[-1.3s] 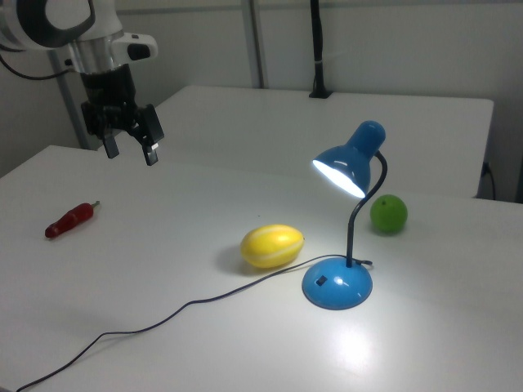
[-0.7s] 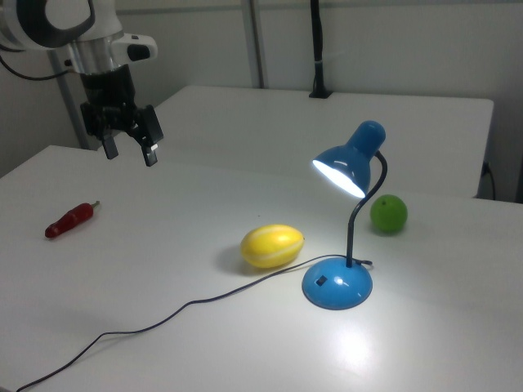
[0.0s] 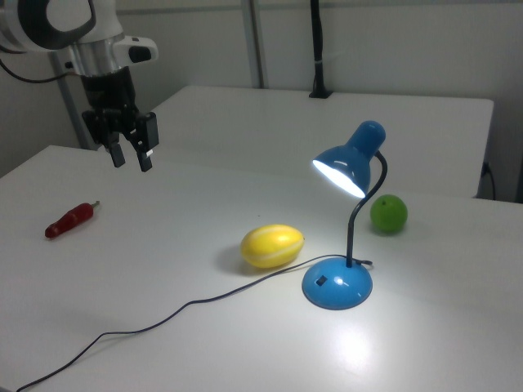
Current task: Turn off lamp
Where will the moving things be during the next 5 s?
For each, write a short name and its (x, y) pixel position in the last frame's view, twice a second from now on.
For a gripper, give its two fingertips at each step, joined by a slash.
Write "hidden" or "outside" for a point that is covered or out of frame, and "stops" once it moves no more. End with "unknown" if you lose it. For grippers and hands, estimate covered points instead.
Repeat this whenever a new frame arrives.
gripper: (157, 170)/(132, 167) (145, 173)/(145, 173) (165, 185)/(164, 185) (208, 224)/(208, 224) (254, 258)/(254, 258) (289, 284)/(288, 284) (318, 295)/(318, 295) (327, 285)/(327, 285) stops

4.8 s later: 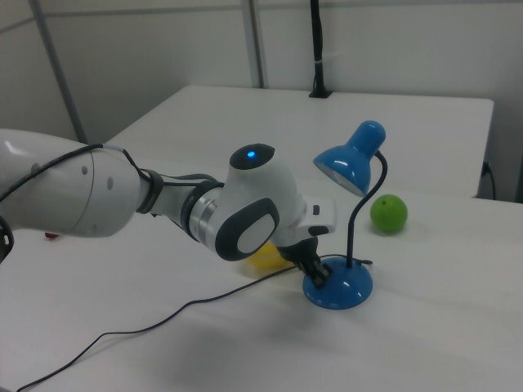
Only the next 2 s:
gripper: (329, 287)/(329, 287) (329, 288)/(329, 288) (311, 288)/(311, 288) (244, 239)/(244, 239) (170, 191)/(170, 191)

